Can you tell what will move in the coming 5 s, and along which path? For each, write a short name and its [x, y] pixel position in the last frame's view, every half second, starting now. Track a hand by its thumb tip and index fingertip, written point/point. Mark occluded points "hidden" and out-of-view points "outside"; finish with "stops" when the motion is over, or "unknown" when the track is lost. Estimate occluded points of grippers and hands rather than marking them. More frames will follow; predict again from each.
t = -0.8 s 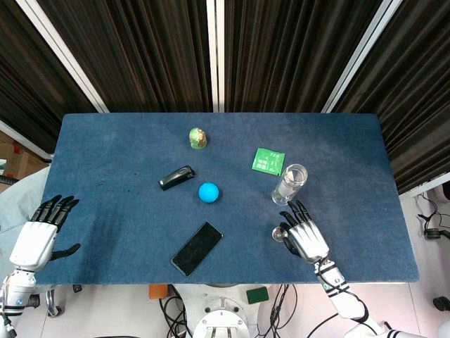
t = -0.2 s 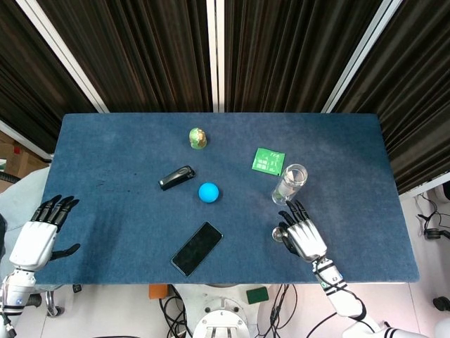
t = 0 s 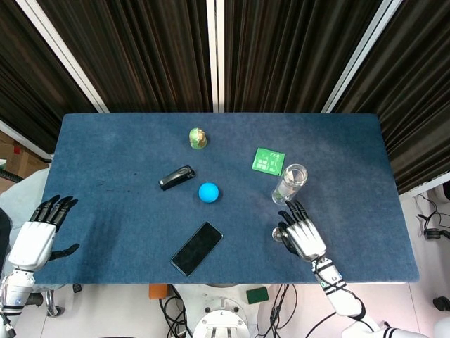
small metal tea strainer: [279, 234] [279, 234] [279, 236] [270, 232] [286, 190] [297, 175] [299, 173] [298, 174] stops
right robot hand: [282, 236]/[279, 224] [280, 235]/[278, 224] [279, 236]/[277, 226] [272, 234]/[269, 224] [287, 193]/[284, 183] [297, 175]/[295, 163] [299, 173]/[298, 160] [298, 174]/[297, 160] [299, 175]/[295, 159] [299, 177]/[295, 142] [309, 188]/[302, 163]

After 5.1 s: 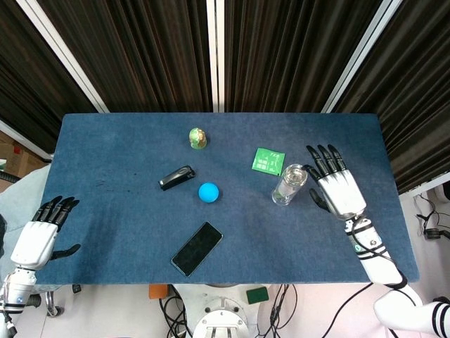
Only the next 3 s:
right robot hand: [311, 189]/[303, 167] [307, 192]/[300, 173] [306, 192]/[300, 175] [307, 193]/[301, 177] [306, 194]/[300, 177] [307, 194]/[301, 175] [364, 215]/[368, 178]

